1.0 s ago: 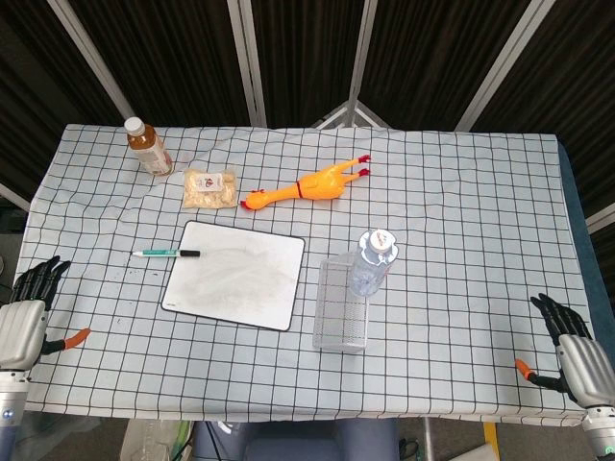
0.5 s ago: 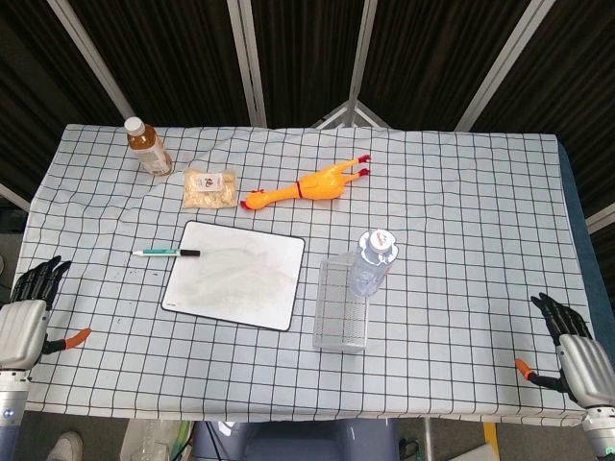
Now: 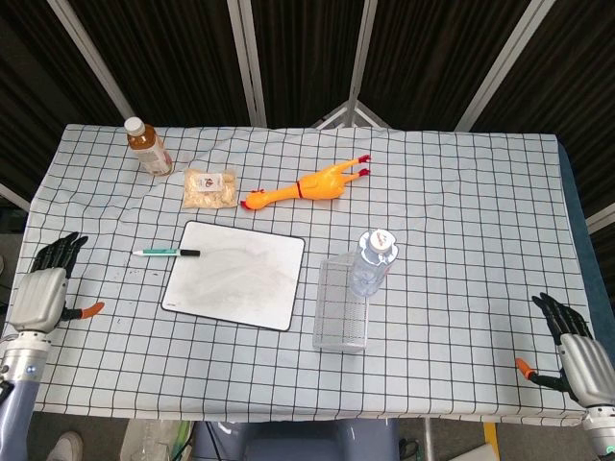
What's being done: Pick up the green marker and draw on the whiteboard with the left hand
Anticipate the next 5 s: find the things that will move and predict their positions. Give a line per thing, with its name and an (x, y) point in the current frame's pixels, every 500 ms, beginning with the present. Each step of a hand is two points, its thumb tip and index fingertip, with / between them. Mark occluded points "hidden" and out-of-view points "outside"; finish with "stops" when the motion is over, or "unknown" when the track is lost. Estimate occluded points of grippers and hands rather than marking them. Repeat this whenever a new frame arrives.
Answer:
green marker with black cap: (166, 254) (166, 254) (166, 254) (166, 254) (170, 252) (202, 242) (243, 252) (263, 262) (261, 263) (257, 265) (242, 254)
left robot hand: (104, 303)/(87, 236) (130, 269)/(127, 248) (156, 263)/(156, 245) (171, 257)/(171, 246) (178, 255)/(178, 246) (209, 245)/(208, 236) (250, 255)/(248, 243) (269, 265)/(267, 255) (267, 266)/(266, 255) (263, 269)/(262, 258) (249, 257)/(248, 248)

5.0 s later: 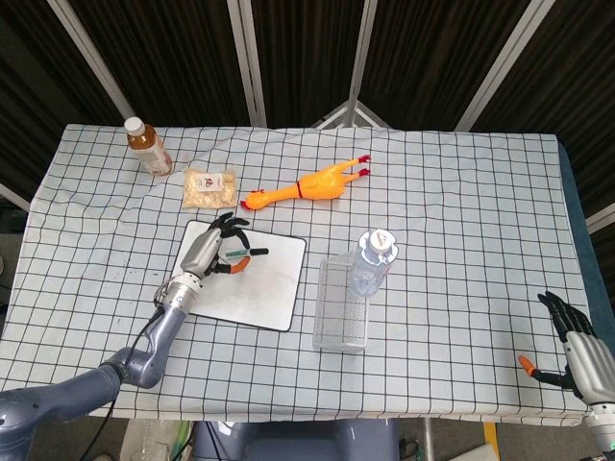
green marker with black cap: (242, 254) (238, 235) (264, 253) (274, 261) (271, 263) (260, 265) (242, 271) (228, 264) (202, 244) (171, 249) (163, 276)
left robot hand: (249, 257)/(248, 248) (244, 237)/(241, 228) (271, 254)/(269, 244) (281, 263)/(279, 253) (278, 265)/(276, 255) (267, 267)/(266, 257) (249, 273)/(247, 264) (234, 266)/(232, 255) (209, 247)/(207, 236) (176, 255)/(176, 244) (162, 279)/(161, 269)

